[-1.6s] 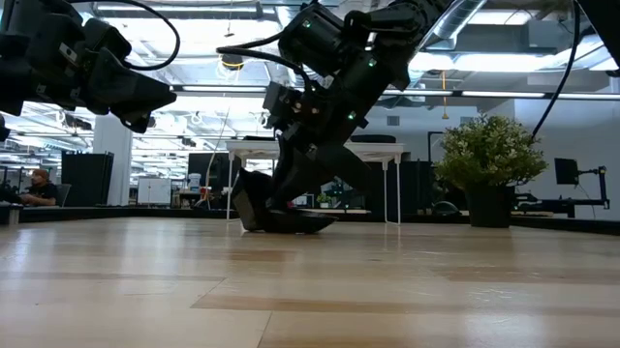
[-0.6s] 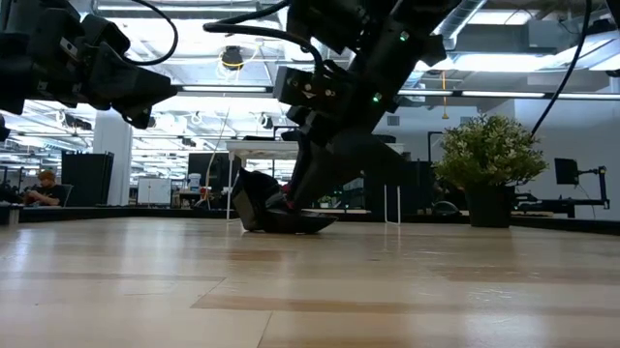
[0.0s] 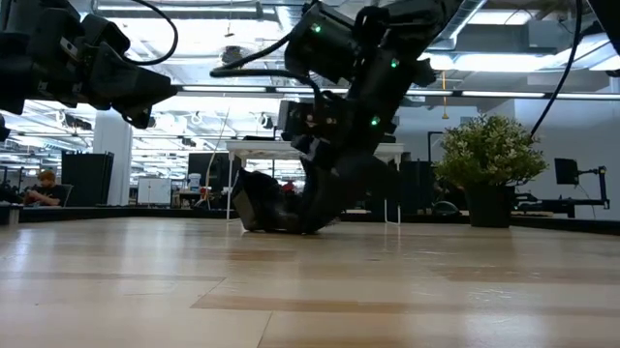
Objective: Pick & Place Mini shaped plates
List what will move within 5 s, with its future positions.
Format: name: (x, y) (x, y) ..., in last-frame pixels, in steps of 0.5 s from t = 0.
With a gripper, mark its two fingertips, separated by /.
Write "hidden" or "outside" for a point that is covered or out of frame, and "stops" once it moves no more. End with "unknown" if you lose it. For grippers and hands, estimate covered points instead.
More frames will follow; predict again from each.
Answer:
black fluted mini bowl: (257, 201) (244, 208) (231, 215) stops
shallow black mini plate: (298, 222) (298, 222) (298, 222) (298, 222) (298, 222) (307, 205) (320, 175) (334, 145) (354, 130) (367, 127) (370, 129)
robot's right gripper: (305, 230)/(300, 223) (297, 228)/(293, 223) (300, 208)/(300, 207) (299, 210)/(294, 203) (300, 225)/(295, 219) (297, 222)/(295, 220) (301, 207)/(301, 207) (339, 143)/(339, 143) (374, 106)/(374, 106) (374, 131)/(374, 131) (373, 136)/(372, 134)

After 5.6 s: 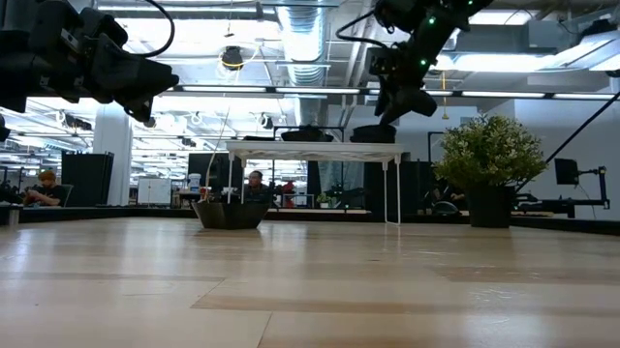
black fluted mini bowl: (231, 215) (231, 215) (231, 215) (231, 215) (231, 215) (231, 215) (235, 206) (233, 209) (237, 186) (266, 111) (301, 86)
robot's left gripper: (177, 89)/(171, 82) (177, 88)/(171, 81) (177, 86)/(171, 79) (177, 82)/(171, 75) (178, 79)/(172, 72) (179, 74)/(172, 67) (179, 74)/(172, 67) (179, 73)/(172, 66) (179, 73)/(172, 65) (178, 70)/(172, 62) (179, 73)/(173, 67)
robot's right gripper: (381, 125)/(376, 116) (374, 118)/(370, 107) (337, 156)/(329, 148) (278, 183)/(268, 172) (252, 205)/(241, 193) (252, 211)/(241, 200) (256, 218)/(250, 212) (247, 211)/(246, 210) (252, 182)/(252, 182) (282, 108)/(282, 108) (310, 81)/(310, 81)

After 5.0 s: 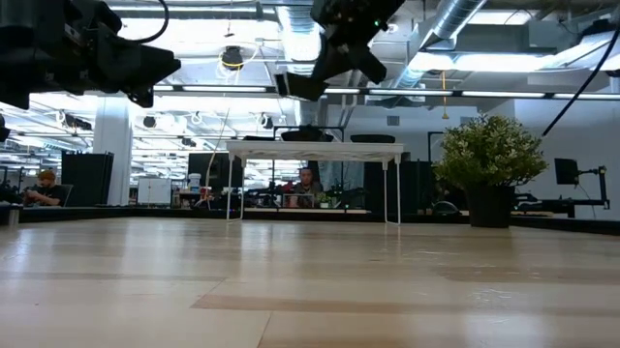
black fluted mini bowl: (301, 86) (314, 98) (315, 99) (308, 110) (307, 116) (309, 119) (310, 120) (308, 130) (307, 135) stops
robot's left gripper: (179, 73)/(173, 67) (185, 91)/(182, 86) (185, 116)/(186, 112) (185, 120)/(186, 116) (185, 120)/(186, 117) (185, 121)/(186, 117) (185, 119)/(187, 116) (186, 117)/(187, 113) stops
robot's right gripper: (310, 81)/(310, 81) (320, 94)/(320, 94) (321, 95)/(321, 95) (315, 111)/(315, 111) (319, 113)/(319, 113) (321, 114)/(321, 114) (322, 114)/(322, 114) (322, 129)/(322, 128) (322, 128)/(319, 125) (325, 59)/(325, 59) (366, 40)/(366, 41)

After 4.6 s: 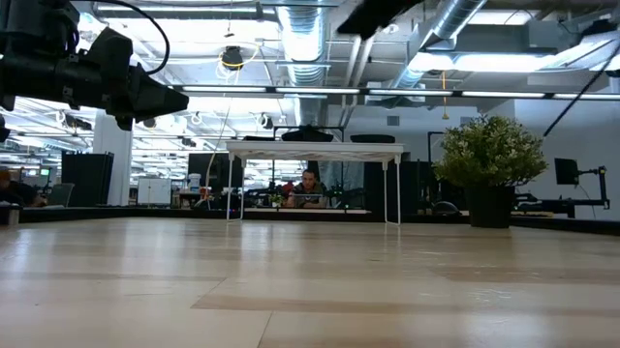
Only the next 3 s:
robot's left gripper: (186, 114)/(187, 110) (186, 113)/(187, 109) (186, 112)/(187, 108) (179, 84)/(179, 78) (162, 41)/(161, 33) (152, 24)/(151, 15) (150, 17)/(147, 7)
robot's right gripper: (336, 34)/(334, 36) (369, 52)/(368, 53) (418, 88)/(418, 89) (444, 130)/(444, 130) (446, 137)/(445, 137) (478, 94)/(477, 95) (485, 64)/(484, 65)

